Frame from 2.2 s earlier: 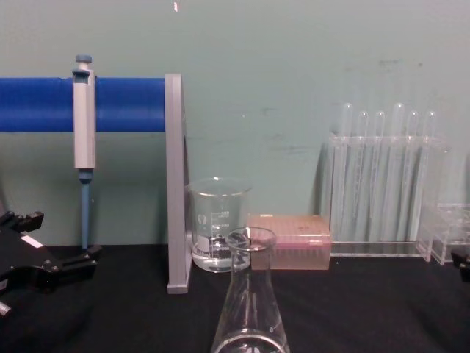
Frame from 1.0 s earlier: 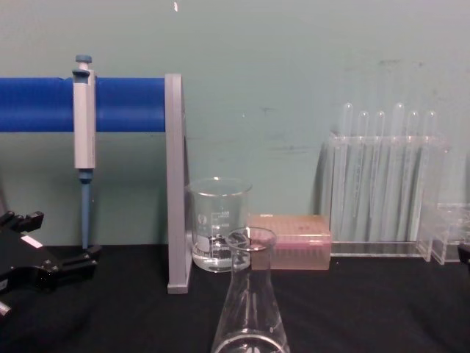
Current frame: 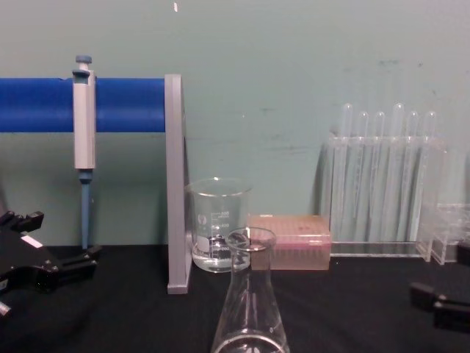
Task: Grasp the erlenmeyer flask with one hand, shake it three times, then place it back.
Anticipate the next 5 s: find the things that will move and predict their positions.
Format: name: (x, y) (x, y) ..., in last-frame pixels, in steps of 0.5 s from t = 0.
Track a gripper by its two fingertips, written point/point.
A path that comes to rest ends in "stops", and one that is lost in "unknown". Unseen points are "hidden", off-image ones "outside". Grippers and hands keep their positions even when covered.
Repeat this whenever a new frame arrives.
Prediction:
glass Erlenmeyer flask: (251, 316) (251, 316) (251, 316) (251, 316) (251, 316) (251, 316) (251, 316) (251, 316) (251, 316) (252, 316) (261, 288)
robot's right gripper: (422, 289)/(468, 249) (350, 294)/(389, 249) (288, 290)/(325, 246) (249, 280)/(285, 240) (230, 275)/(265, 237) (219, 273)/(255, 235) (218, 274)/(254, 237) (219, 274)/(254, 237) (221, 271)/(251, 239) (228, 262)/(245, 246) (228, 262)/(245, 246)

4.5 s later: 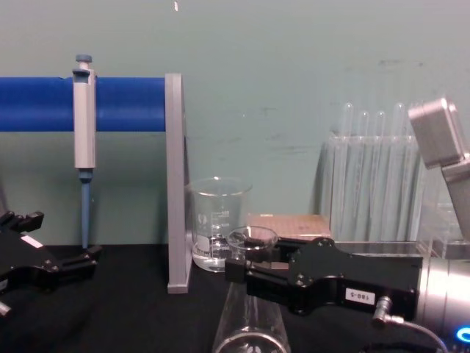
glass Erlenmeyer flask: (252, 316) (261, 288) (270, 261) (285, 233) (322, 201) (340, 206) (337, 212) (281, 224) (228, 236) (218, 236) (278, 217)
robot's right gripper: (228, 262)/(245, 246) (228, 262)/(245, 246) (237, 235)/(254, 220) (269, 164)/(288, 152) (311, 133)/(333, 124) (333, 140)/(355, 132) (331, 145)/(353, 137) (271, 153)/(293, 143) (202, 162)/(225, 151) (190, 165)/(213, 153) (253, 145)/(275, 135)

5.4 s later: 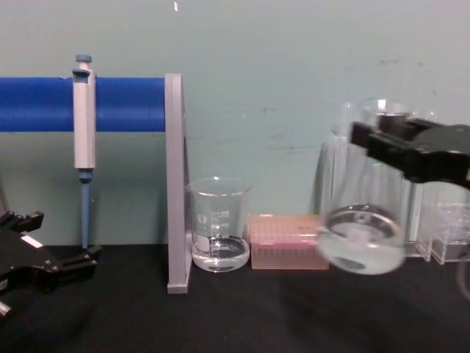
glass Erlenmeyer flask: (369, 195) (415, 193) (398, 194) (309, 205) (234, 218) (245, 214) (298, 199) (400, 195) (430, 196) (379, 199) (308, 208)
robot's right gripper: (358, 129)/(381, 121) (427, 127)/(451, 120) (401, 128)/(424, 121) (300, 136)/(322, 127) (207, 145)/(230, 134) (197, 145)/(220, 134) (270, 131)/(292, 122) (400, 126)/(424, 119) (433, 129)/(457, 122) (376, 132)/(398, 125) (285, 141)/(306, 133)

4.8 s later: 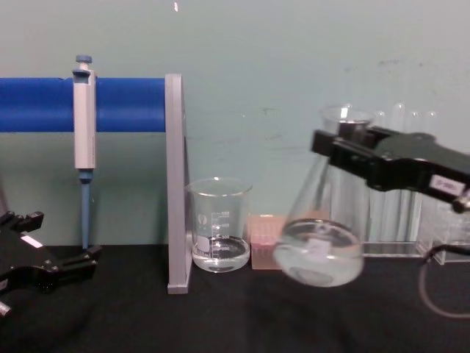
glass Erlenmeyer flask: (328, 204) (279, 215) (276, 217) (276, 219) (274, 238) (275, 262) (275, 283) (275, 300) (275, 309) (276, 314) (276, 315)
robot's right gripper: (317, 137)/(338, 129) (267, 145)/(288, 136) (263, 147)/(284, 138) (262, 149)/(284, 140) (260, 163)/(280, 154) (257, 193)/(277, 182) (257, 219)/(276, 208) (254, 239)/(272, 226) (253, 251)/(272, 237) (253, 258)/(271, 244) (253, 262)/(271, 248)

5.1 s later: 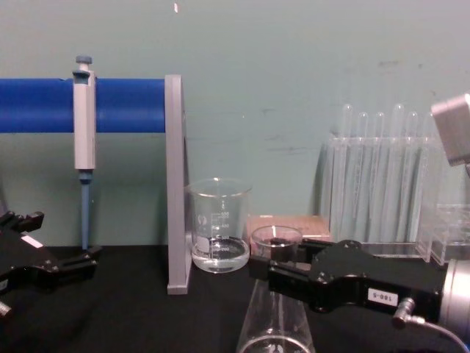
robot's right gripper: (253, 262)/(271, 248) (253, 264)/(271, 249) (253, 264)/(271, 250) (245, 275)/(278, 248) (243, 276)/(282, 243) (243, 276)/(282, 243) (275, 292)/(312, 257) (355, 286)/(393, 253) (397, 246)/(445, 223) (398, 253)/(447, 236) (391, 263)/(439, 247)

